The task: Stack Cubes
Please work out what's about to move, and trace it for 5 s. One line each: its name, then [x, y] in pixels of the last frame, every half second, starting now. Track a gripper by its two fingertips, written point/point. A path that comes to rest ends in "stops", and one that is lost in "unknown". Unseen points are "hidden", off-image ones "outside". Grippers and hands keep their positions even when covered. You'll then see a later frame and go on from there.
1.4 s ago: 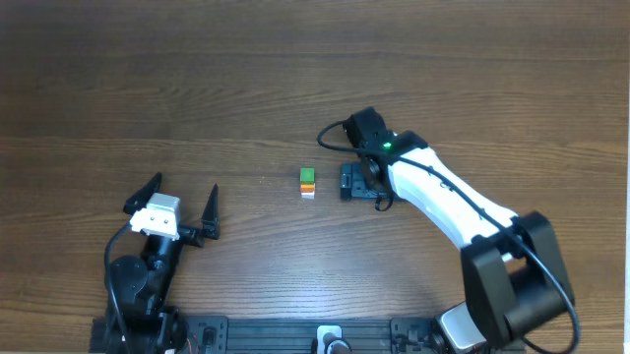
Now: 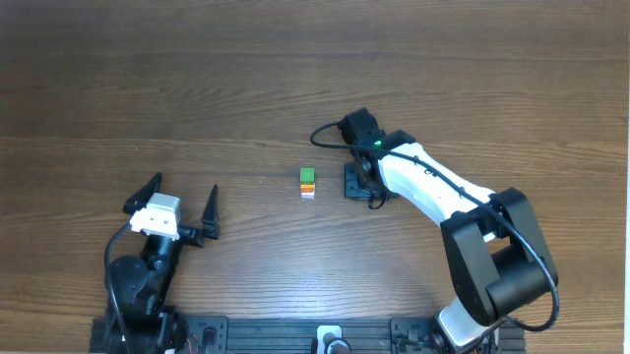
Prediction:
right gripper: [366, 189]/[381, 189] [368, 179]/[383, 179] [333, 169]/[347, 169] [310, 171]/[324, 171] [303, 171]/[318, 171] [301, 172]/[315, 172] [300, 172]/[315, 172] [291, 172]/[323, 172] [279, 166]/[335, 166] [385, 145]/[439, 149] [443, 170]/[494, 176]

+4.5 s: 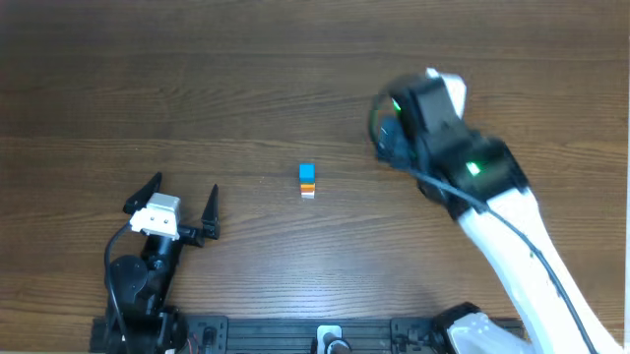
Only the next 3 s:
right gripper: [385, 145]/[439, 149] [443, 170]/[494, 176] [431, 183]/[487, 190] [413, 193]/[470, 190] [412, 188]/[469, 183] [411, 185]/[469, 177] [411, 185]/[469, 177]

